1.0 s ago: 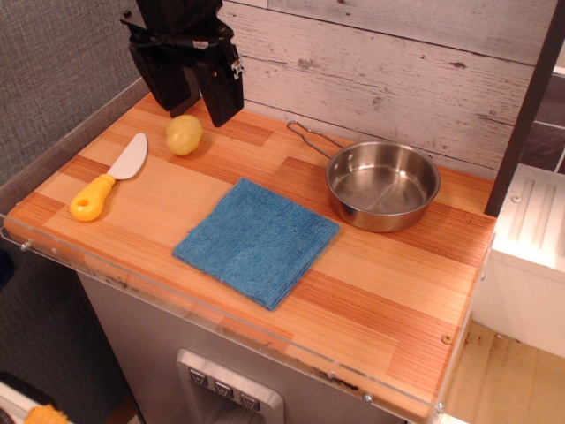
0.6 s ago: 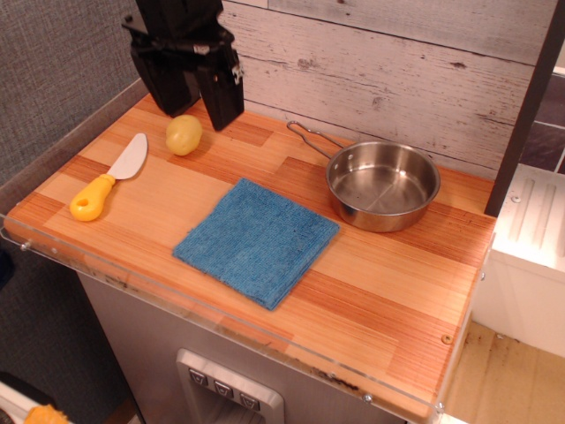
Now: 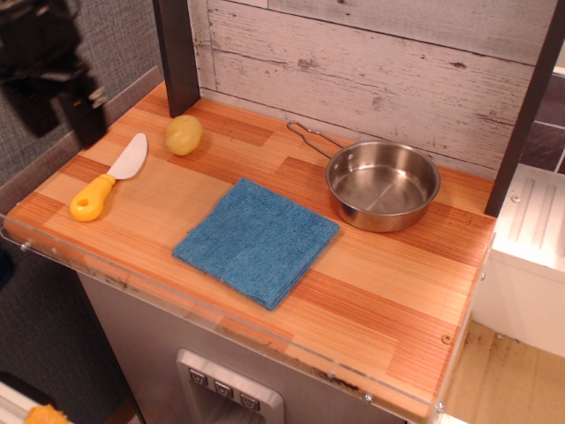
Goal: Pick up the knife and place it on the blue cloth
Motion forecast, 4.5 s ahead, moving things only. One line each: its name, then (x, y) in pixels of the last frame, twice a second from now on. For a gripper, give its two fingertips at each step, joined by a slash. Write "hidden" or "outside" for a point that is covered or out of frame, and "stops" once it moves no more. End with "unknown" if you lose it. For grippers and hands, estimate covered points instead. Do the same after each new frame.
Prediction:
toy knife with yellow handle: (109, 178) (109, 178) (106, 177) (102, 174) (128, 160) (176, 147) (232, 211) (239, 229) (239, 248) (239, 248)
black robot gripper: (41, 133)/(91, 144) (32, 182)/(84, 193) (41, 205)/(90, 214) (47, 210)/(83, 217) (64, 200)/(101, 209) (103, 197)/(144, 208) (173, 261)/(216, 271) (178, 272)/(225, 281) (148, 254)/(217, 267) (104, 168)/(167, 185)

